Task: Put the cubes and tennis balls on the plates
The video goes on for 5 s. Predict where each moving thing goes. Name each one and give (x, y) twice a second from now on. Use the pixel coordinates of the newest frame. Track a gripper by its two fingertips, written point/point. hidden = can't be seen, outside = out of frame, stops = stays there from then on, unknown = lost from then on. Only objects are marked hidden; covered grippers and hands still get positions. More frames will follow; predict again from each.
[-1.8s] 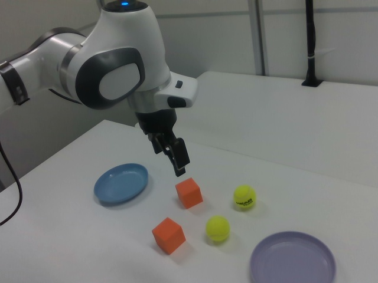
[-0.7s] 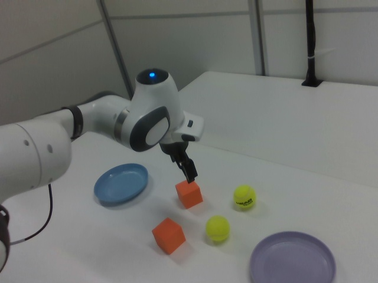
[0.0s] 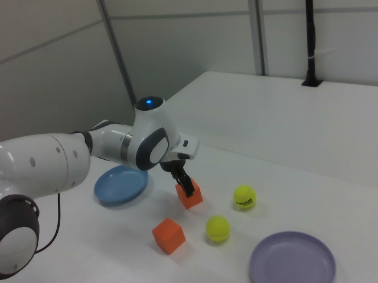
orange cube: (189, 193) (189, 193) (189, 192) (176, 189) (145, 182) (113, 175) (116, 179) (118, 182) (118, 183) (118, 183) hidden
gripper: (190, 196)/(177, 179) (190, 195)/(177, 178) (195, 200)/(182, 184) (191, 184)/(181, 173) (132, 159)/(121, 150) (121, 175)/(110, 168) (124, 178)/(110, 167) (124, 169)/(111, 158) (139, 186)/(122, 173) (158, 213)/(140, 199) (167, 228)/(148, 213)

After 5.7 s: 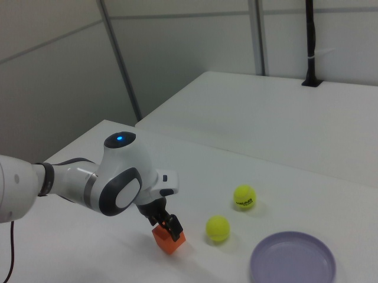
orange cube: (169, 235) (164, 213) (158, 190) (145, 174) (125, 163) (115, 162) (112, 165) (113, 168) stops
gripper: (176, 238)/(156, 224) (177, 244)/(157, 231) (173, 222)/(161, 212) (141, 163)/(129, 153) (125, 165)/(116, 155) (116, 169)/(106, 159) (116, 173)/(106, 164) (118, 177)/(105, 165) (113, 155)/(98, 141) (145, 150)/(126, 135) (193, 190)/(173, 171)

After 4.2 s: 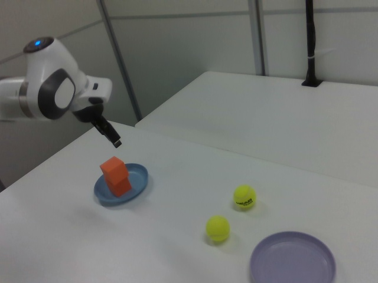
plain yellow tennis ball: (217, 229) (217, 229) (217, 229) (217, 229) (219, 228) (229, 226) (239, 225) (249, 229) (259, 242) (270, 255) (268, 258)
gripper: (118, 145)/(102, 131) (174, 164)/(154, 148) (207, 205)/(187, 185) (226, 224)/(206, 204) (226, 227)/(207, 208) (225, 235)/(205, 217) (228, 235)/(214, 220) (268, 242)/(253, 223) (278, 260)/(262, 240) (273, 216)/(251, 191) (240, 195)/(221, 176)

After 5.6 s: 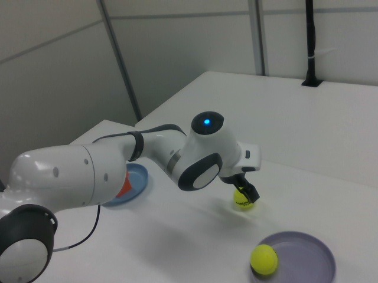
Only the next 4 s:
yellow tennis ball with logo: (245, 197) (246, 186) (247, 176) (282, 217) (295, 239) (290, 246) stops
gripper: (251, 200)/(231, 182) (252, 206)/(238, 194) (253, 186)/(239, 174) (294, 235)/(281, 216) (298, 261)/(284, 238) (276, 238)/(257, 210) (219, 188)/(198, 168) (206, 178)/(185, 159) (205, 178)/(184, 159)

